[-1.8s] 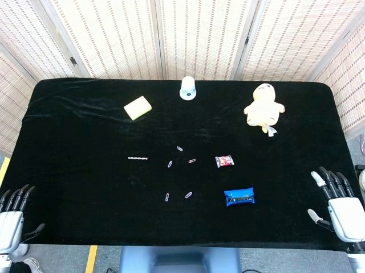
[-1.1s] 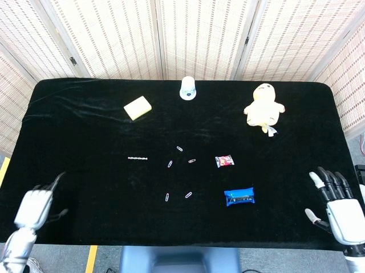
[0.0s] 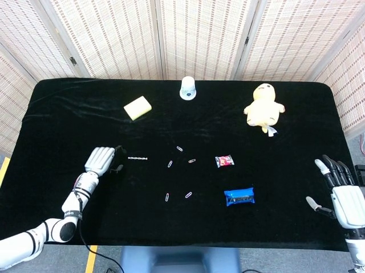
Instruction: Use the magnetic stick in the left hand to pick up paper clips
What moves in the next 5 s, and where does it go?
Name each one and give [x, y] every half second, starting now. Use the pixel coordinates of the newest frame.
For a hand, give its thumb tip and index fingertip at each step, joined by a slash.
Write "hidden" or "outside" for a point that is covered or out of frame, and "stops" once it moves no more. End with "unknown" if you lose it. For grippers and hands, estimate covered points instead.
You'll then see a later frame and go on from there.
silver magnetic stick: [137, 158] [137, 158] [137, 158] [137, 158] [137, 159] [134, 158] [138, 159] [149, 163] [160, 165] [163, 164] [163, 157]
paper clip: [170, 164] [170, 164] [170, 164] [170, 164] [170, 164] [170, 164] [170, 164] [170, 164] [170, 164] [170, 163] [170, 157]
left robot hand: [123, 165]/[125, 151] [125, 164]/[128, 152] [132, 164]/[133, 153] [135, 163]/[136, 155] [135, 162]/[135, 157] [132, 161]/[132, 156] [135, 162]/[135, 157] [146, 166]/[146, 161] [157, 168]/[158, 163] [160, 166]/[161, 161] [160, 160]/[161, 155]
right robot hand: [307, 197]/[316, 160] [307, 196]/[316, 158] [308, 196]/[317, 158] [309, 196]/[318, 158] [310, 195]/[319, 157] [309, 195]/[318, 157] [309, 195]/[317, 158] [314, 196]/[325, 158] [324, 199]/[340, 161] [330, 200]/[349, 163] [331, 199]/[351, 162]

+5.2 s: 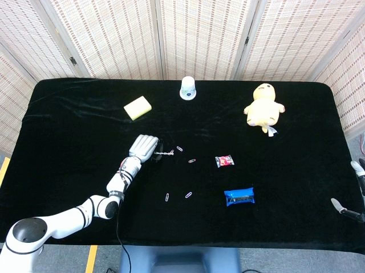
silver magnetic stick: [164, 154] [169, 151] [177, 151] [178, 151] [184, 164] [183, 161] [185, 162] [187, 163] [182, 168] [167, 180] [156, 188]
paper clip: [171, 152] [177, 150] [185, 150] [185, 151] [191, 163] [190, 161] [193, 162] [194, 163] [190, 167] [175, 179] [164, 187]
paper clip: [180, 148] [180, 149] [180, 149] [180, 150] [186, 162] [185, 159] [187, 160] [188, 160] [183, 166] [168, 178] [157, 186]
paper clip: [192, 161] [192, 161] [192, 161] [192, 161] [192, 161] [192, 162] [193, 163] [194, 163] [189, 168] [174, 179] [163, 186]
left robot hand: [161, 156]/[161, 151] [166, 153]/[167, 148] [175, 154]/[176, 148] [175, 154]/[176, 149] [180, 166]/[182, 161] [180, 163]/[181, 158] [182, 164]/[183, 159] [183, 165]/[184, 160] [178, 170]/[179, 165] [164, 183]/[164, 178] [153, 191]/[153, 186]
right robot hand: [332, 199]/[352, 162] [341, 200]/[364, 164] [349, 203]/[364, 167] [346, 202]/[364, 166] [345, 204]/[364, 168] [348, 205]/[364, 168] [351, 206]/[364, 169] [351, 206]/[364, 170] [345, 207]/[363, 170] [333, 211]/[352, 173] [324, 213]/[340, 176]

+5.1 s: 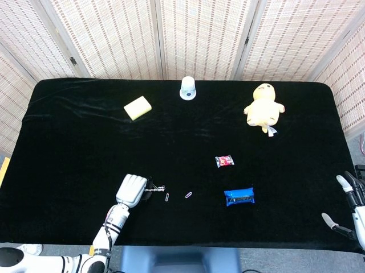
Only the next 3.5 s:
silver magnetic stick: [155, 190] [153, 192] [155, 195] [158, 197] [151, 183] [137, 160] [129, 153] [125, 159]
paper clip: [163, 188] [161, 190] [163, 193] [166, 195] [158, 180] [145, 157] [137, 150] [131, 155]
paper clip: [155, 187] [154, 189] [156, 193] [159, 194] [151, 180] [137, 158] [130, 151] [124, 158]
paper clip: [161, 188] [160, 190] [162, 193] [165, 195] [157, 181] [144, 158] [136, 151] [129, 156]
paper clip: [167, 197] [167, 197] [167, 197] [168, 197] [160, 182] [147, 158] [139, 151] [132, 154]
left robot hand: [151, 193]/[151, 187] [149, 195]/[149, 189] [152, 198]/[152, 193] [154, 199]/[155, 194] [147, 186]/[147, 180] [134, 163]/[133, 158] [127, 157]/[125, 151] [126, 163]/[125, 130]
right robot hand: [323, 214]/[337, 176] [327, 226]/[340, 185] [331, 231]/[347, 191] [336, 234]/[356, 194] [338, 230]/[360, 190] [338, 223]/[360, 183] [336, 218]/[356, 179] [335, 218]/[355, 178]

